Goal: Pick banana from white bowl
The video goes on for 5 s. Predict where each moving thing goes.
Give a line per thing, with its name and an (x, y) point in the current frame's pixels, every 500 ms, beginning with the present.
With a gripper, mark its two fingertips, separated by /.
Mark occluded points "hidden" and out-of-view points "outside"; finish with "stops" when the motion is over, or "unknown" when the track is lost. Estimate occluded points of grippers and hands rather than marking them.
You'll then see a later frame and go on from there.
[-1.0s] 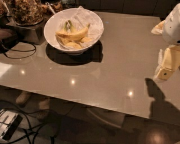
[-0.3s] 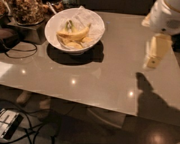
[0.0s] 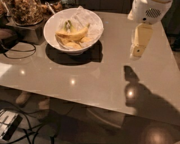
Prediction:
robot gripper: (134, 59)/(129, 18) (129, 54)/(124, 14) (123, 43)/(115, 4) (117, 34)/(110, 0) (109, 31)/(102, 0) (100, 29)/(93, 0) (92, 29)/(85, 1) (85, 29)/(79, 4) (81, 30)/(76, 12) (77, 33)/(73, 17) (76, 37)/(72, 23)

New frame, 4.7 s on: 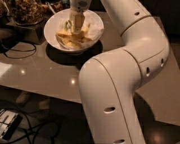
yellow banana: (73, 35) (73, 35) (73, 35) (73, 35) (73, 35) (74, 35) (75, 35) (75, 32) (75, 30) (76, 29) (67, 30)
robot gripper: (76, 34)/(72, 19) (76, 38)/(73, 24) (77, 40)/(74, 28) (78, 42)/(76, 30) (80, 44)/(77, 32) (80, 42)/(78, 33) (80, 40)/(79, 33) (81, 38)/(79, 30) (81, 35)/(80, 28) (82, 34)/(81, 27) (75, 34)/(73, 27)

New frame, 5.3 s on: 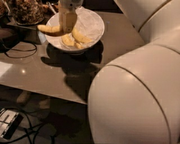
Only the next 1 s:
yellow banana: (58, 30) (45, 31) (43, 32)
robot gripper: (67, 33)/(65, 26) (55, 34)/(53, 28) (54, 35)/(51, 29)

